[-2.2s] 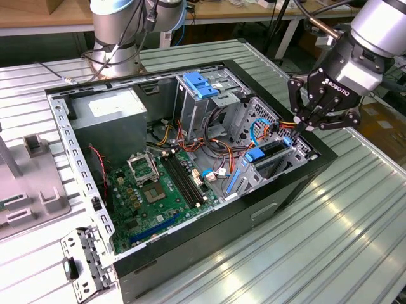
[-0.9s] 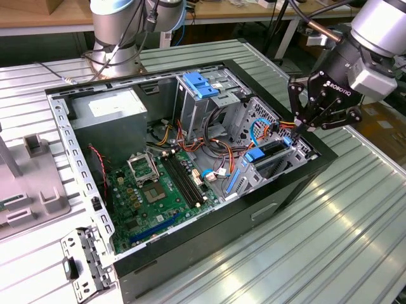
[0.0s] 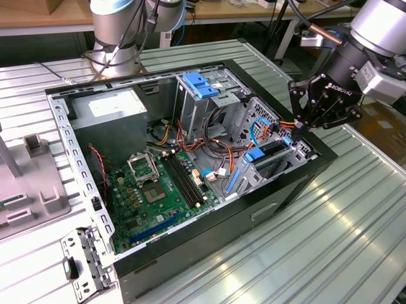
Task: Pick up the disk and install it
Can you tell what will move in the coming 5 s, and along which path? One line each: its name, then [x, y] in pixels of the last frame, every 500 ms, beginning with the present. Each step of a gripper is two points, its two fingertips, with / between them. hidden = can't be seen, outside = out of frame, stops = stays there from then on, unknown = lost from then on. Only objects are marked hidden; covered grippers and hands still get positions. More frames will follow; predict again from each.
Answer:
gripper: [296, 135]/[296, 135] [296, 136]/[297, 136] [297, 136]/[297, 136] [297, 136]/[297, 136] [293, 135]/[300, 137] [290, 134]/[303, 137] [291, 134]/[304, 137] [296, 132]/[308, 135] [300, 130]/[312, 133] stops

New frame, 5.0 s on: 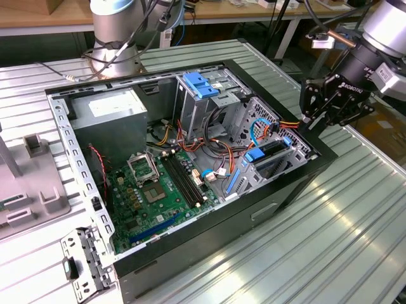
gripper: [302, 129]/[314, 133] [302, 129]/[314, 132] [301, 128]/[313, 132] [299, 126]/[310, 130] [300, 124]/[311, 128] [298, 123]/[310, 127] [299, 123]/[310, 127] [299, 123]/[310, 127] [299, 123]/[310, 127] [302, 124]/[307, 126] [303, 125]/[306, 126]

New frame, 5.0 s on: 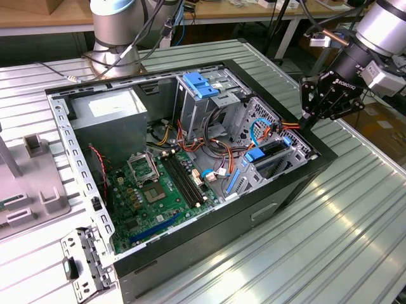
multicolored SATA power cable: [282, 129] [282, 127] [280, 126] [279, 126] [276, 127] [273, 129] [271, 130] [268, 132] [265, 133] stops
gripper: [303, 125]/[306, 126] [303, 124]/[306, 125] [302, 122]/[305, 123] [299, 122]/[302, 123] [296, 124]/[299, 125] [292, 126]/[295, 127] [290, 127]/[293, 128] [286, 128]/[289, 129] [282, 130]/[286, 132] [278, 133]/[282, 134] [278, 134]/[282, 135]

